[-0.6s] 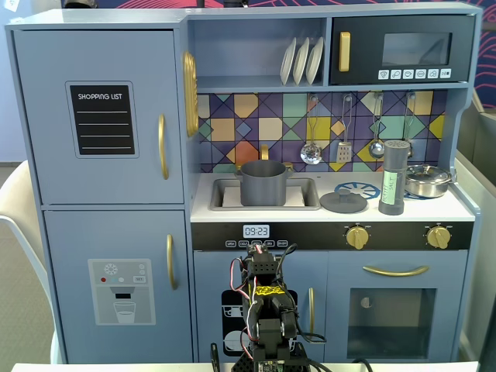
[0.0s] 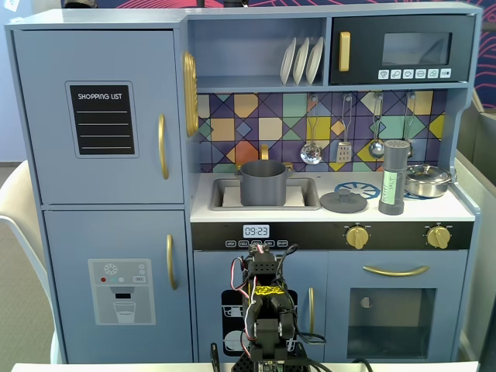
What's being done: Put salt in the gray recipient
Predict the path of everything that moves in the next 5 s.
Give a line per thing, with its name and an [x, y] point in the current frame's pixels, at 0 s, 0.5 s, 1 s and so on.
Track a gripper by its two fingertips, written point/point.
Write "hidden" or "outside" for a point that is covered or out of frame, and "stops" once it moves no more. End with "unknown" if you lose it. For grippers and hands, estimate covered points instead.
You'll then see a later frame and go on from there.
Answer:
gray salt shaker: [394, 177] [394, 177] [394, 177] [394, 177] [394, 177] [389, 165] [331, 131] [282, 130] [256, 126] [249, 138] [240, 130]
black robot gripper: [261, 247]/[256, 247] [328, 227]/[309, 220] [385, 208]/[355, 196] [401, 191]/[371, 186] [413, 177]/[385, 176] [405, 163]/[379, 162] [341, 139]/[322, 122] [286, 139]/[279, 119] [253, 136]/[260, 117] [242, 147]/[258, 128] [234, 139]/[248, 120]

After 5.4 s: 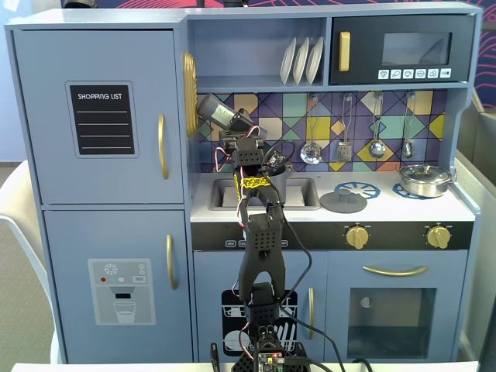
gray salt shaker: [234, 122] [240, 119] [309, 123] [377, 139] [390, 165] [394, 175] stops
black robot gripper: [229, 133]/[243, 111] [235, 131]/[249, 108] [314, 131]/[304, 112] [393, 136]/[366, 135] [408, 158]/[378, 160] [410, 169]/[383, 171] [410, 174]/[382, 174] [410, 179]/[381, 181] [370, 198]/[348, 199] [321, 220]/[306, 221] [271, 242]/[264, 242]

